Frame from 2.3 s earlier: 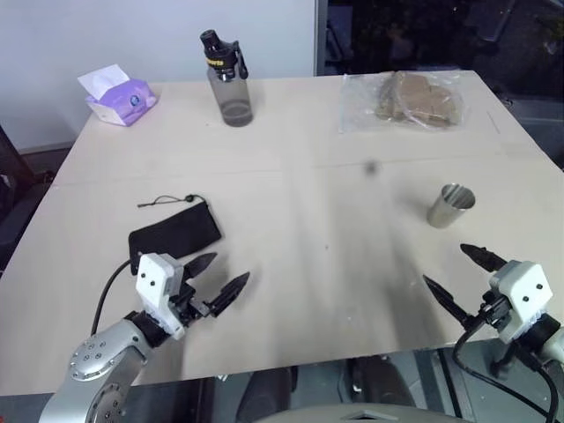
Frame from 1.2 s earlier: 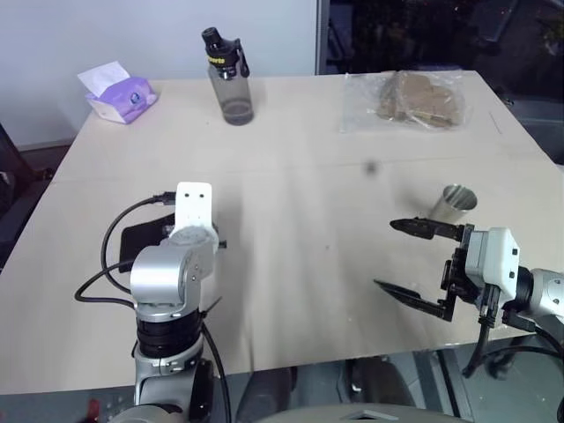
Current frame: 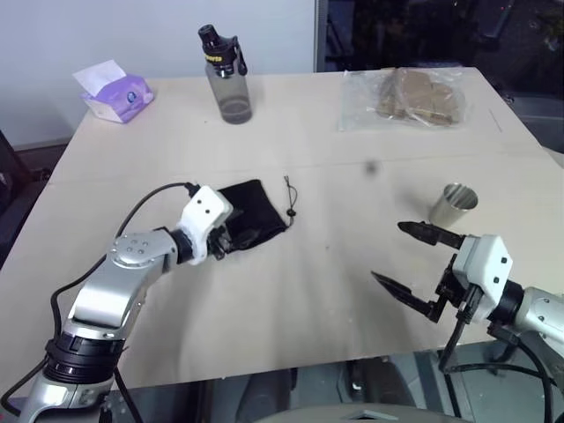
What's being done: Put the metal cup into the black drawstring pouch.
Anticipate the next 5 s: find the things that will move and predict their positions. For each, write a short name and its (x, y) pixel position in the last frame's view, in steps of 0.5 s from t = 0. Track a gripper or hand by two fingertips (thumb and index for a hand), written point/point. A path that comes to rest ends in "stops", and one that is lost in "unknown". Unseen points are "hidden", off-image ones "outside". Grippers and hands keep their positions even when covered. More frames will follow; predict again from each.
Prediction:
black drawstring pouch: (241, 219) (241, 219) (247, 211) (258, 200) (276, 193) (292, 186) (309, 170) (299, 178) (286, 186) (284, 190) (281, 187)
metal cup: (451, 205) (451, 205) (451, 205) (453, 205) (394, 200) (356, 194) (334, 189) (339, 196) (336, 201) (330, 195) (320, 200)
left gripper: (256, 227)/(261, 232) (258, 216)/(267, 228) (265, 208)/(271, 215) (277, 197)/(281, 202) (295, 188)/(298, 192) (316, 184)/(318, 189) (326, 182)/(327, 188) (314, 182)/(315, 187) (309, 184)/(310, 189) (307, 190)/(308, 196) (301, 188)/(302, 194)
right gripper: (370, 271)/(397, 225) (366, 271)/(395, 226) (384, 246)/(417, 209) (432, 215)/(451, 195) (379, 204)/(394, 190) (341, 196)/(354, 186) (318, 194)/(330, 184) (326, 200)/(337, 191) (327, 203)/(337, 196) (327, 197)/(336, 191) (319, 199)/(327, 194)
human hand: outside outside outside outside outside outside outside (522, 96)/(517, 93) (510, 95)/(505, 91) (517, 97)/(514, 91) outside

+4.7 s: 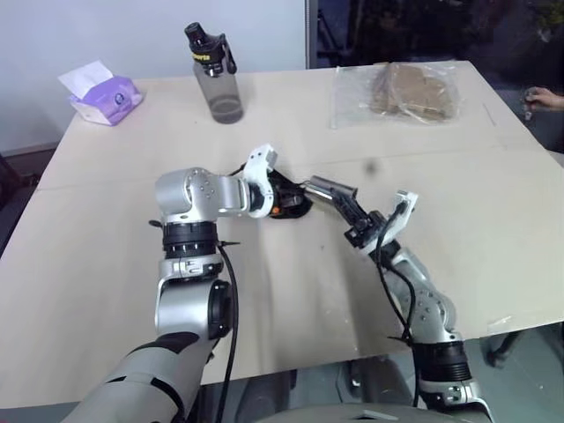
black drawstring pouch: (284, 194) (279, 182) (284, 179) (287, 172) (288, 180) (288, 178) (289, 177) (299, 180) (326, 191) (348, 199) (330, 193)
metal cup: (331, 191) (313, 205) (300, 196) (300, 182) (292, 184) (291, 182) (290, 180) (288, 179) hidden hidden hidden
left gripper: (303, 194)/(304, 200) (300, 184)/(300, 189) (308, 184)/(308, 189) (317, 175)/(318, 180) (314, 172)/(315, 177) (304, 165)/(306, 171) (295, 159)/(297, 164) (308, 155)/(310, 161) (350, 155)/(355, 166) (393, 152)/(397, 166) (371, 162)/(382, 180)
right gripper: (331, 193)/(339, 187) (310, 204)/(319, 198) (288, 207)/(300, 196) (296, 193)/(306, 183) (293, 194)/(303, 185) (300, 194)/(308, 187) (307, 195)/(313, 189) (322, 189)/(328, 184) (360, 174)/(365, 168) (390, 162)/(395, 156) (399, 185)/(403, 180)

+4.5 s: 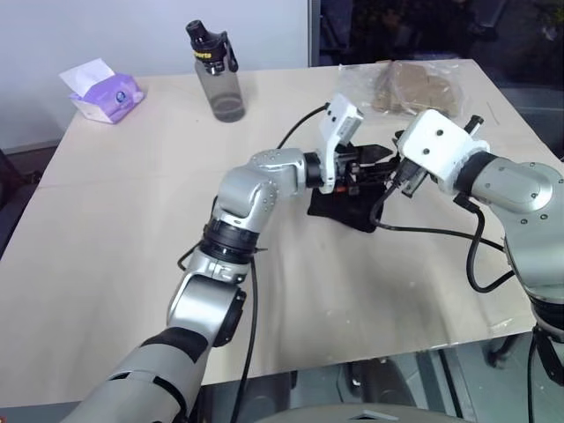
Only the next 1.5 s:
black drawstring pouch: (348, 199) (330, 193) (312, 187) (300, 182)
left gripper: (393, 152)/(397, 166) (371, 162)/(382, 180) (350, 172)/(367, 195) (323, 165)/(348, 189)
right gripper: (390, 162)/(395, 156) (399, 185)/(403, 180) (407, 207)/(412, 204) (416, 232)/(421, 230)

